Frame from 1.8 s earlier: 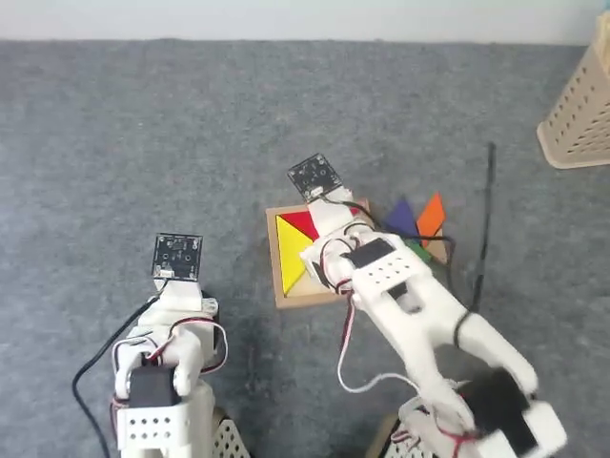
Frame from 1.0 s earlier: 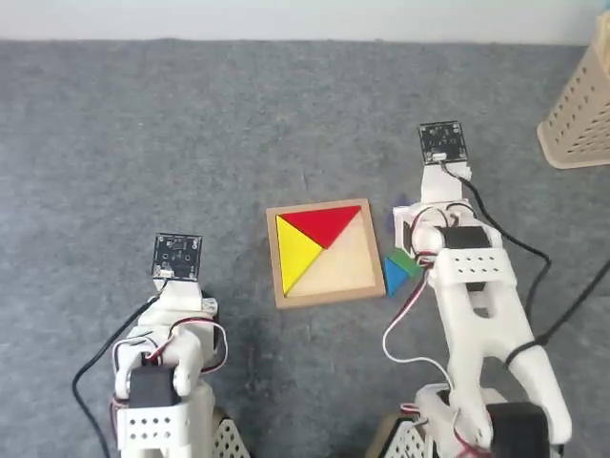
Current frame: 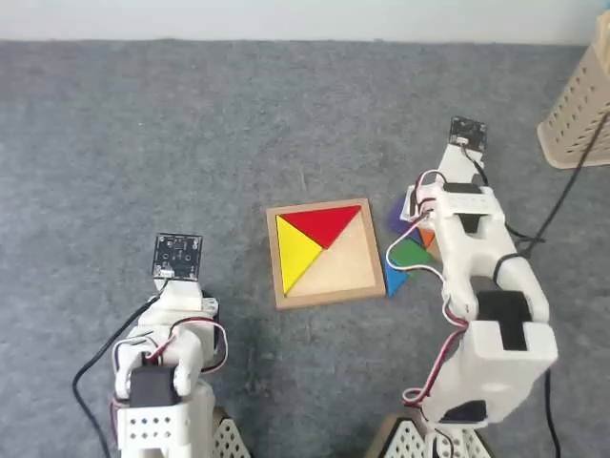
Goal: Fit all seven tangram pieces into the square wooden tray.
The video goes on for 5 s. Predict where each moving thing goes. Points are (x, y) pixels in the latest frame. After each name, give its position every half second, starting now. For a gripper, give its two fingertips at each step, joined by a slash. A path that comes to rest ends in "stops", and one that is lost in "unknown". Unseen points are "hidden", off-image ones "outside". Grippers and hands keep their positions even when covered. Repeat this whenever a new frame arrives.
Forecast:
orange parallelogram: (431, 219) (429, 222) (402, 226) (358, 251) (352, 248) (359, 234) (349, 239) (319, 268) (329, 272) (334, 275) (334, 277)
right gripper: (417, 218)/(443, 221) (417, 221)/(440, 222) (395, 231)/(416, 226) (354, 260)/(370, 247) (349, 257)/(366, 245) (355, 243)/(374, 235) (345, 247)/(363, 237) (317, 279)/(328, 260) (322, 280)/(334, 261) (325, 283)/(338, 263) (332, 278)/(344, 261)

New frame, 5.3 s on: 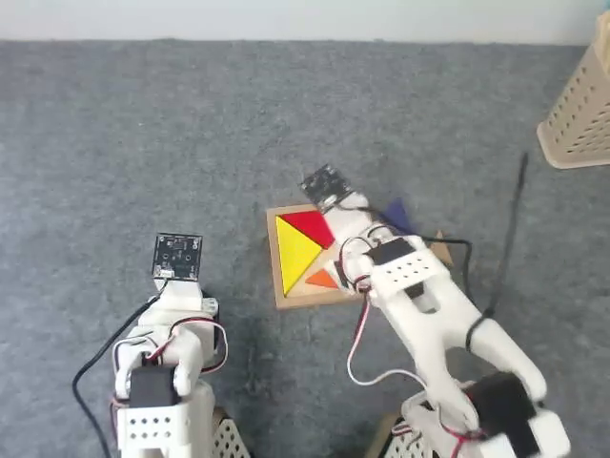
orange parallelogram: (335, 278) (316, 282) hidden (315, 283) stops
right gripper: (343, 267)/(356, 257) (318, 279)/(327, 268) (308, 279)/(317, 269) (350, 255)/(360, 247) (413, 231)/(426, 227) (425, 236)/(441, 232) (429, 242)/(447, 239) (426, 249)/(445, 244) (432, 246)/(449, 242) (438, 242)/(454, 239) (438, 236)/(453, 233)

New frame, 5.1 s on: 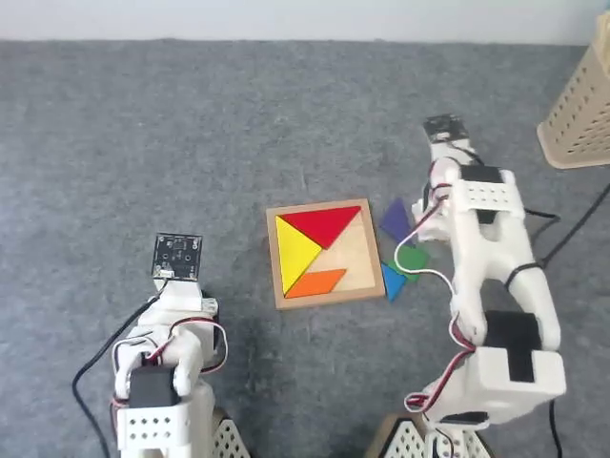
right gripper: (438, 235)/(453, 232) (448, 242)/(463, 240) (446, 243)/(460, 238) (442, 242)/(456, 233) (439, 240)/(453, 228) (448, 242)/(457, 228) (456, 244)/(461, 228) (466, 230)/(478, 218) (466, 235)/(479, 226) (461, 243)/(476, 236) (450, 245)/(465, 240)

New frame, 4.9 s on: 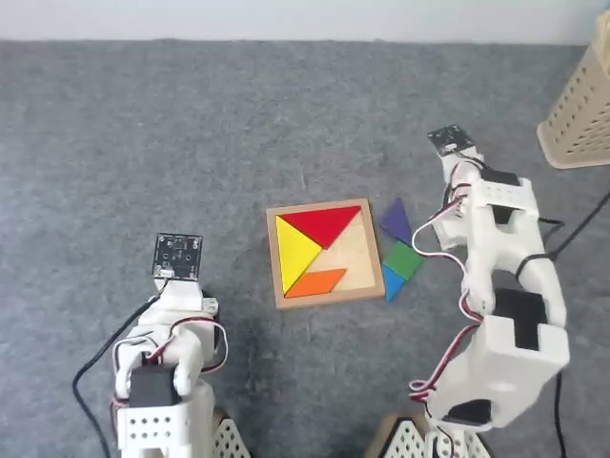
right gripper: (455, 244)/(469, 239) (434, 247)/(449, 244) (431, 251)/(446, 239) (440, 258)/(441, 239) (441, 263)/(437, 242) (442, 263)/(438, 243) (437, 260)/(437, 243) (436, 259)/(441, 244) (435, 258)/(444, 245) (432, 269)/(441, 253) (430, 275)/(437, 258)

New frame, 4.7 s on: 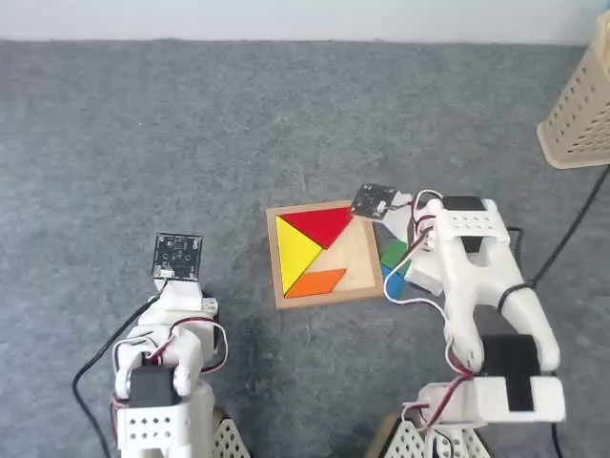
left gripper: (181, 294)/(189, 294) (181, 294)/(189, 294) (181, 294)/(189, 294) (181, 294)/(189, 294) (181, 294)/(189, 294) (181, 294)/(189, 294) (181, 294)/(189, 294) (180, 293)/(188, 294) (169, 282)/(177, 285) (176, 240)/(186, 249) (210, 204)/(222, 223)
right gripper: (431, 276)/(438, 259) (430, 275)/(437, 258) (428, 268)/(437, 255) (427, 252)/(436, 239) (370, 247)/(381, 233) (344, 239)/(356, 226) (407, 276)/(419, 269) (454, 308)/(464, 305) (457, 312)/(467, 309) stops

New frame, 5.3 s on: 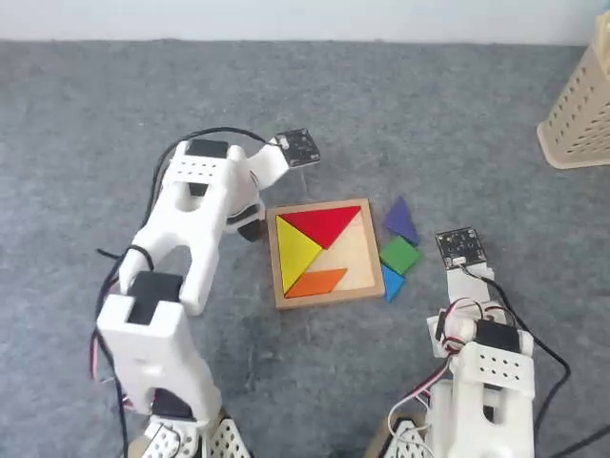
small tan triangle: (248, 224) (248, 224) hidden (270, 228) (305, 239) (341, 251) (337, 246) (338, 254) (339, 260) (339, 260) (331, 262)
left gripper: (234, 203)/(244, 226) (238, 206)/(248, 229) (247, 210)/(254, 230) (265, 218)/(270, 233) (300, 229)/(305, 244) (336, 239)/(340, 255) (332, 235)/(336, 252) (330, 236)/(334, 256) (330, 235)/(336, 254) (329, 239)/(337, 253) (321, 240)/(330, 255)

